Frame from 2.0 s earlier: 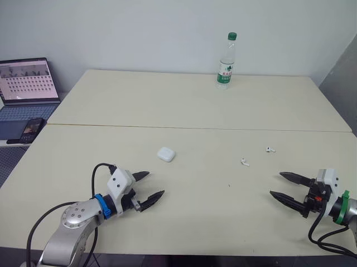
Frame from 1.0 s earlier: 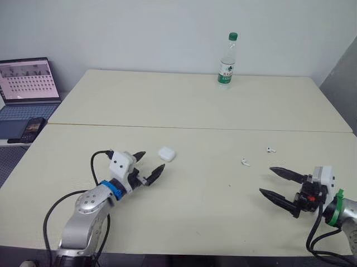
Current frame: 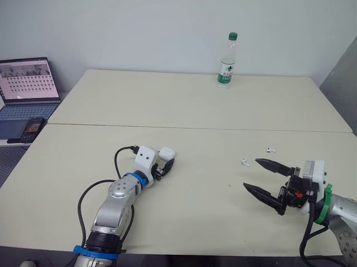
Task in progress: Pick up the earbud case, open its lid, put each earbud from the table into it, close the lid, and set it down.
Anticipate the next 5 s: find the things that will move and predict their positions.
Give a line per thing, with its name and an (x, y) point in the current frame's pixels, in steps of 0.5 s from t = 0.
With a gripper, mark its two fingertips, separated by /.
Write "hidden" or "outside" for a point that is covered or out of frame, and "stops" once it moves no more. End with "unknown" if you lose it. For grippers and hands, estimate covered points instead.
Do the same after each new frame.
white earbud case: (167, 154) (181, 129) (194, 128) (207, 126) (218, 124) (223, 127) (215, 147) (208, 166) stops
left gripper: (162, 151)/(175, 159) (175, 126)/(189, 135) (188, 124)/(201, 135) (200, 122)/(213, 135) (207, 127)/(219, 144) (206, 142)/(215, 161) (206, 152)/(210, 169) (205, 162)/(206, 176) (205, 164)/(206, 176) stops
right gripper: (243, 183)/(255, 160) (238, 150)/(255, 140) (229, 142)/(241, 135) (219, 134)/(226, 130) (217, 129)/(221, 127) (223, 132)/(226, 130) (217, 153)/(221, 146) (211, 173)/(215, 162) (209, 171)/(215, 157) (208, 170)/(214, 152) (206, 169)/(214, 148)

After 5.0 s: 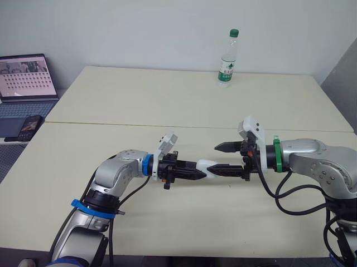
white earbud case: (207, 169) (204, 165) (193, 155) (191, 152) (190, 151) (190, 152) (190, 154) stops
white earbud: hidden hidden hidden hidden hidden (274, 196) (278, 201) (283, 205) hidden (286, 206) hidden
left gripper: (205, 166)/(207, 175) (202, 164)/(204, 174) (192, 156)/(194, 164) (190, 154)/(193, 161) (189, 153)/(192, 160) (188, 154)/(191, 162) stops
right gripper: (206, 169)/(214, 148) (216, 159)/(227, 141) (236, 163)/(250, 149) (239, 163)/(247, 156) (254, 180)/(257, 175) (270, 200)/(270, 192) (276, 205)/(275, 193) (282, 210)/(281, 195) (279, 210)/(277, 196) (282, 211)/(281, 200) (277, 202)/(277, 197)

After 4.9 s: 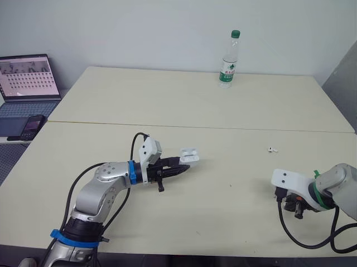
white earbud case: (189, 157) (191, 147) (205, 127) (208, 122) (211, 117) (212, 119) (212, 121) (210, 125) (206, 130) stops
white earbud: hidden hidden (230, 121) (219, 120) (207, 118) (208, 120) (208, 121) (206, 126) (202, 131) (199, 134) (197, 134)
left gripper: (187, 159)/(190, 166) (189, 148)/(193, 155) (204, 129)/(209, 134) (207, 125)/(212, 131) (210, 122)/(215, 128) (210, 123)/(216, 129) (210, 123)/(216, 129) (207, 128)/(213, 134) (204, 133)/(209, 139) stops
right gripper: (284, 208)/(283, 204) (250, 177)/(253, 172) (225, 122)/(231, 119) (215, 119)/(222, 117) (206, 116)/(213, 115) (216, 113)/(228, 109) (226, 109)/(243, 103) (218, 117)/(235, 105) (205, 128)/(222, 110) (198, 133)/(215, 112) (197, 130)/(214, 110)

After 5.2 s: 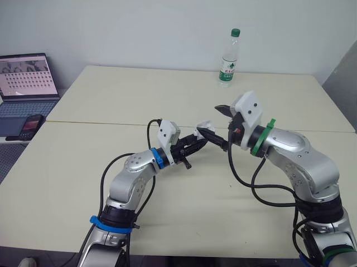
white earbud case: (205, 131) (205, 131) (206, 131) (206, 132) (185, 134) (164, 136) (152, 138) (154, 138) (155, 139) (158, 140) (160, 141)
white earbud: (197, 133) hidden hidden hidden hidden hidden (197, 142) (197, 142) (209, 150) (239, 169) (256, 183)
left gripper: (202, 133)/(208, 140) (203, 134)/(208, 140) (203, 134)/(209, 141) (204, 135)/(209, 141) (183, 136)/(189, 142) (162, 138)/(168, 143) (151, 139)/(157, 145) (153, 140)/(158, 145) (153, 140)/(160, 145) (156, 142)/(162, 147) (158, 143)/(164, 148)
right gripper: (196, 128)/(214, 107) (198, 130)/(216, 109) (200, 131)/(217, 110) (201, 133)/(219, 111) (201, 139)/(218, 120) (201, 145)/(217, 128) (196, 148)/(211, 133) (191, 145)/(201, 135) (205, 150)/(210, 146) (234, 171)/(239, 166) (250, 186)/(256, 178)

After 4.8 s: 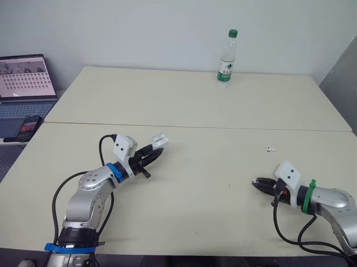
right gripper: (252, 184)/(256, 178) (249, 189)/(255, 177) (254, 187)/(267, 168) (258, 181)/(272, 164) (255, 181)/(269, 163) (254, 186)/(267, 167) (259, 181)/(273, 163) (260, 174)/(277, 160) (250, 177)/(268, 165) (246, 184)/(262, 173) (257, 190)/(264, 185)

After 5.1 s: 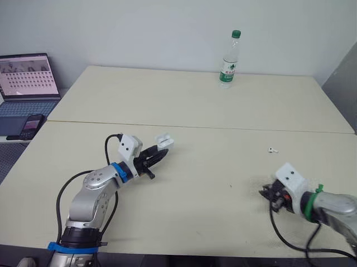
white earbud case: (165, 142) (165, 142) (165, 142) (165, 143) (165, 144) (168, 144) (182, 139) (196, 134) (208, 130) (210, 130) (213, 130)
white earbud: hidden (282, 209) (282, 209) (281, 208) (281, 208) (276, 203) (257, 177) (237, 151) (221, 129) (219, 129) (216, 128)
left gripper: (163, 144)/(169, 149) (164, 144)/(170, 149) (163, 144)/(169, 149) (163, 144)/(169, 150) (163, 145)/(169, 151) (166, 145)/(172, 150) (180, 140)/(186, 146) (194, 135)/(200, 141) (205, 131)/(211, 138) (208, 132)/(214, 138) (211, 132)/(217, 139)
right gripper: (259, 191)/(264, 187) (271, 207)/(271, 200) (281, 218)/(278, 203) (284, 218)/(280, 202) (282, 215)/(280, 203) (277, 208)/(276, 199) (255, 181)/(257, 173) (234, 153)/(238, 147) (217, 132)/(223, 127) (214, 130)/(221, 126) (212, 129)/(219, 126)

